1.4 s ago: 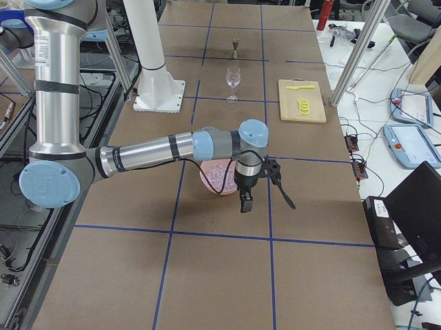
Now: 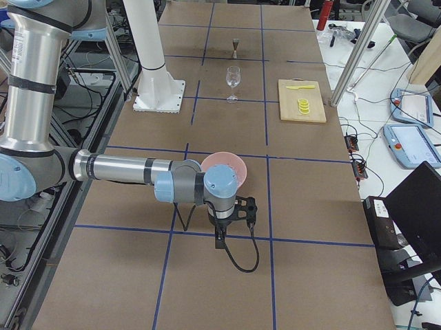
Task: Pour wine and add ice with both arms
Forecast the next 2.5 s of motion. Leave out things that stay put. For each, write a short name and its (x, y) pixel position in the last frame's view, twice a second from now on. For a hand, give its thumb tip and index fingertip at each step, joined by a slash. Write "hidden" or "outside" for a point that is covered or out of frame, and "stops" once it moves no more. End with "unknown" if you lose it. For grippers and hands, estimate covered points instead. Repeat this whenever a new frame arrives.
hand on the right: outside outside outside outside (35, 230)/(30, 239) (63, 206)/(56, 208)

